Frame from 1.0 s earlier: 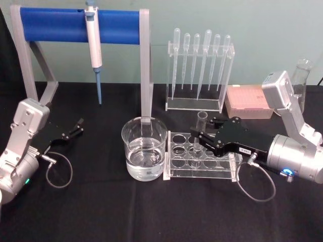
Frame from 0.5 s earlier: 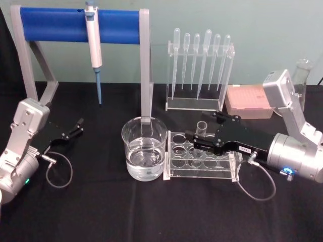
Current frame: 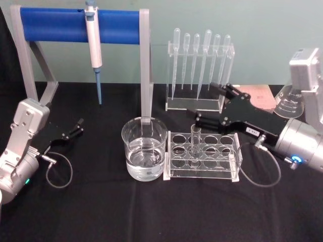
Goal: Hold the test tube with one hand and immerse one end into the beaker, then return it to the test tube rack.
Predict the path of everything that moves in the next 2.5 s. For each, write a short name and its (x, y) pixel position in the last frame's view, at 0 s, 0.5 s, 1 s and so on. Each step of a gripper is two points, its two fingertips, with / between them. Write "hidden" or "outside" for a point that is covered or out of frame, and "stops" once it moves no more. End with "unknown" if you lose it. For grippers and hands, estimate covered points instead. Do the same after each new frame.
robot's right gripper: (190, 113)/(212, 89) (223, 94)/(252, 80) (252, 111)/(285, 101) (249, 119)/(281, 108) stops

